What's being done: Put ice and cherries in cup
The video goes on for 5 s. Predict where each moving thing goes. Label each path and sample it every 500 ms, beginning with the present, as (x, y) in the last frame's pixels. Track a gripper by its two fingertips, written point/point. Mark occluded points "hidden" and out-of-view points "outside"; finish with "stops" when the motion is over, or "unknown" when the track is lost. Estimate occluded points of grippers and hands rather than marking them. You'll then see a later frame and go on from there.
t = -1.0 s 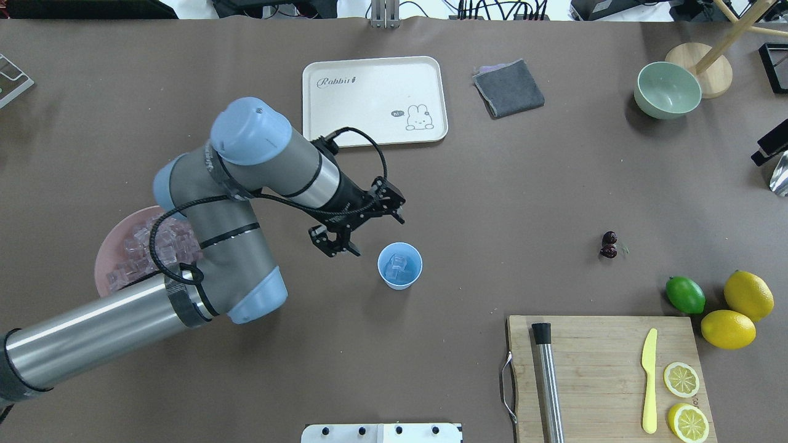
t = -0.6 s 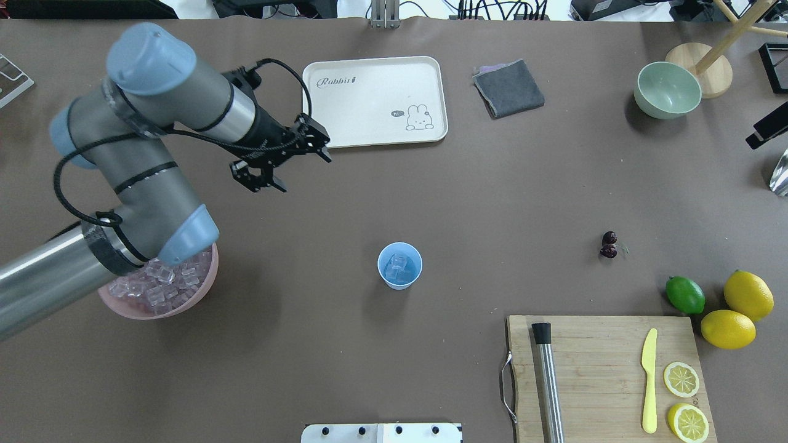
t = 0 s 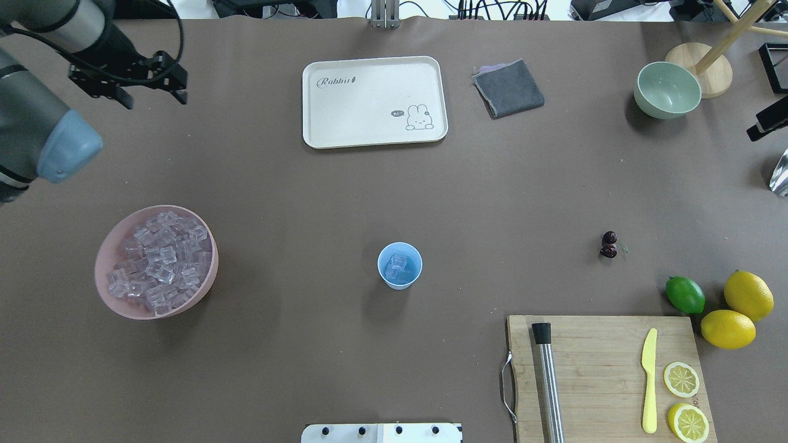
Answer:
pair of dark cherries: (609, 245) (609, 245) (609, 245) (609, 245) (609, 245) (609, 245) (609, 245) (609, 247) (609, 243) (578, 224) (520, 217)
robot's left gripper: (131, 104)/(181, 101) (11, 107)/(59, 119) outside/(45, 127) outside/(45, 128) outside/(47, 129) (1, 118)/(49, 130) stops
robot's right gripper: (751, 136)/outside (694, 163)/(741, 161) (612, 197)/(658, 196) (586, 223)/(630, 221) (589, 236)/(633, 235) (587, 248)/(626, 247) (595, 256)/(623, 256) (601, 258)/(615, 258) (603, 255)/(610, 255) (577, 230)/(585, 231) (521, 222)/(526, 223)

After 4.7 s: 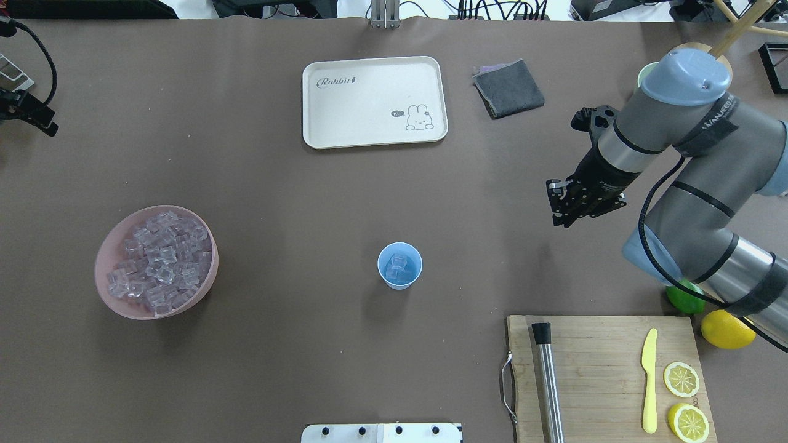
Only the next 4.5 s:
pair of dark cherries: (563, 215) (495, 218) (433, 228) (393, 251) (393, 268) stops
robot's left gripper: (4, 118)/(52, 130) (7, 120)/(55, 131) (9, 121)/(56, 132) (10, 122)/(57, 133) (10, 123)/(57, 134) (11, 121)/(58, 133) outside/(32, 126) outside outside outside
robot's right gripper: (555, 223)/(563, 224) (498, 222)/(503, 223) (419, 234)/(425, 236) (385, 259)/(391, 260) (383, 269)/(399, 271) (382, 245)/(429, 253) (459, 177)/(503, 192) (568, 150)/(611, 163) (730, 140)/(782, 136) outside

